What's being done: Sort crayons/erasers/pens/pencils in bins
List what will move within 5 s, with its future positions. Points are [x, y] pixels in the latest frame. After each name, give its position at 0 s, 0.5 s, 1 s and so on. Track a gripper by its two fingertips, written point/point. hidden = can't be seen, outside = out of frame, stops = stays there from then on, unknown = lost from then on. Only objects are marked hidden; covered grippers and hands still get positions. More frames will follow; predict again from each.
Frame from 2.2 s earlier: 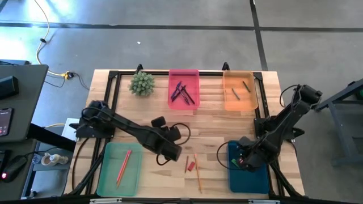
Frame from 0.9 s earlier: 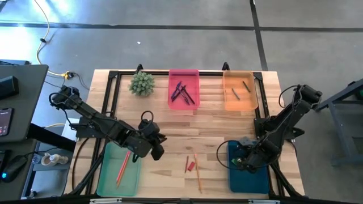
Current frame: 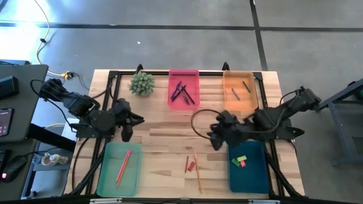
orange pencil: [198, 173] [198, 173] [198, 173] [198, 173] [198, 173] [198, 173] [198, 172] [198, 170] [192, 163] [181, 153] [170, 142]
robot's left gripper: [144, 119]/[145, 121] [146, 129]/[146, 129] [145, 127]/[145, 127] [146, 122]/[147, 124] [147, 116]/[148, 120] [147, 116]/[148, 120] [147, 118]/[148, 122] [147, 119]/[147, 123] [146, 121]/[147, 126] [150, 126]/[149, 133] [158, 133]/[156, 141]
robot's right gripper: [208, 134]/[212, 130] [197, 142]/[202, 139] [196, 150]/[201, 148] [192, 153]/[197, 152] [193, 155]/[198, 154] [195, 156]/[198, 155] [199, 155]/[199, 155] [196, 156]/[196, 156] [189, 142]/[189, 142] [180, 127]/[180, 126] [165, 123]/[166, 123]

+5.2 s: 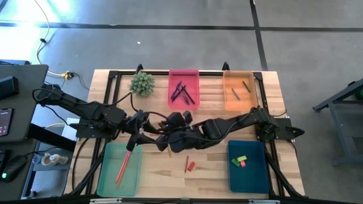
orange pencil: [166, 138] [159, 137] [158, 139] hidden [149, 139] [134, 146] [117, 155] [120, 165] [121, 168] stops
robot's left gripper: [160, 134]/[157, 142] [161, 134]/[158, 140] [160, 136]/[160, 137] [160, 136]/[159, 137] [152, 138]/[152, 139] [137, 148]/[137, 148] [119, 153]/[120, 154] [122, 162]/[122, 162] [119, 165]/[120, 167] [116, 166]/[119, 170] [123, 170]/[125, 173]
robot's right gripper: [161, 122]/[161, 122] [154, 120]/[155, 120] [153, 120]/[154, 120] [154, 122]/[156, 120] [157, 130]/[162, 123] [169, 135]/[173, 127] [175, 147]/[178, 139] [177, 147]/[180, 139] [180, 153]/[180, 145] [183, 159]/[179, 151] [188, 162]/[184, 156]

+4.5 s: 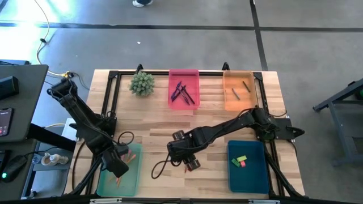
robot's left gripper: [116, 166]/[119, 170] [123, 170]/[125, 173] [126, 169]/[127, 172] [126, 168]/[128, 172] [126, 168]/[128, 172] [132, 161]/[133, 166] [133, 148]/[132, 153] [130, 140]/[129, 145] [134, 132]/[133, 137] [140, 117]/[140, 122] [142, 110]/[143, 115]
robot's right gripper: [183, 159]/[179, 151] [188, 162]/[184, 156] [191, 162]/[186, 157] [188, 166]/[185, 162] [188, 165]/[188, 164] [188, 164]/[188, 164] [186, 159]/[186, 159] [184, 155]/[184, 155] [188, 138]/[188, 138] [196, 114]/[196, 114] [215, 99]/[215, 99]

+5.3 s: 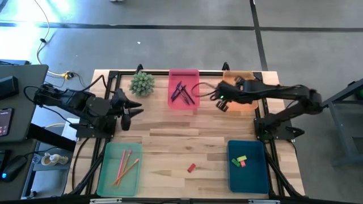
robot's left gripper: [142, 106]/[144, 110] [142, 102]/[144, 106] [141, 99]/[144, 103] [144, 99]/[146, 102] [148, 105]/[151, 109] [147, 107]/[150, 111] [134, 112]/[137, 116] [127, 118]/[130, 122] stops
robot's right gripper: [224, 92]/[224, 92] [235, 91]/[235, 91] [237, 97]/[238, 97] [237, 100]/[238, 100] [233, 98]/[236, 96] [221, 97]/[224, 94] [206, 109]/[208, 106] [197, 115]/[199, 111] [195, 137]/[196, 132] [196, 153]/[196, 147] [199, 167]/[196, 159]

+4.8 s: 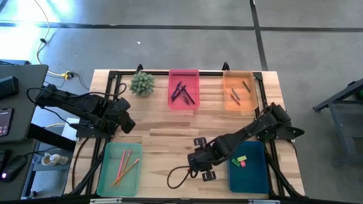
robot's left gripper: [127, 117]/[130, 120] [127, 117]/[130, 120] [127, 116]/[130, 119] [128, 116]/[131, 119] [128, 116]/[131, 119] [128, 116]/[131, 119] [128, 116]/[131, 119] [128, 116]/[131, 120] [128, 117]/[130, 121] [128, 117]/[131, 121] [144, 121]/[146, 125]
robot's right gripper: [198, 165]/[197, 158] [197, 168]/[193, 160] [195, 172]/[191, 165] [195, 170]/[191, 164] [195, 168]/[193, 165] [195, 168]/[194, 167] [197, 169]/[196, 167] [200, 163]/[200, 161] [205, 150]/[205, 148] [218, 140]/[218, 138] [239, 141]/[239, 139]

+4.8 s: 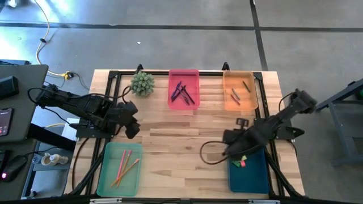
red eraser: hidden [242, 148] [242, 159] stops
robot's left gripper: [137, 121]/[139, 125] [152, 116]/[154, 119] [157, 113]/[159, 116] [158, 114]/[160, 117] [154, 112]/[155, 115] [144, 107]/[144, 109] [144, 115]/[144, 115] [143, 121]/[143, 121] [145, 119]/[145, 119] [143, 115]/[143, 115] [145, 115]/[145, 115]
robot's right gripper: [231, 139]/[231, 137] [245, 150]/[245, 148] [245, 161]/[245, 159] [245, 162]/[246, 156] [235, 151]/[235, 145] [222, 122]/[224, 119] [222, 103]/[224, 101] [224, 95]/[226, 94] [236, 85]/[238, 84] [240, 82]/[242, 81] [239, 83]/[242, 82]

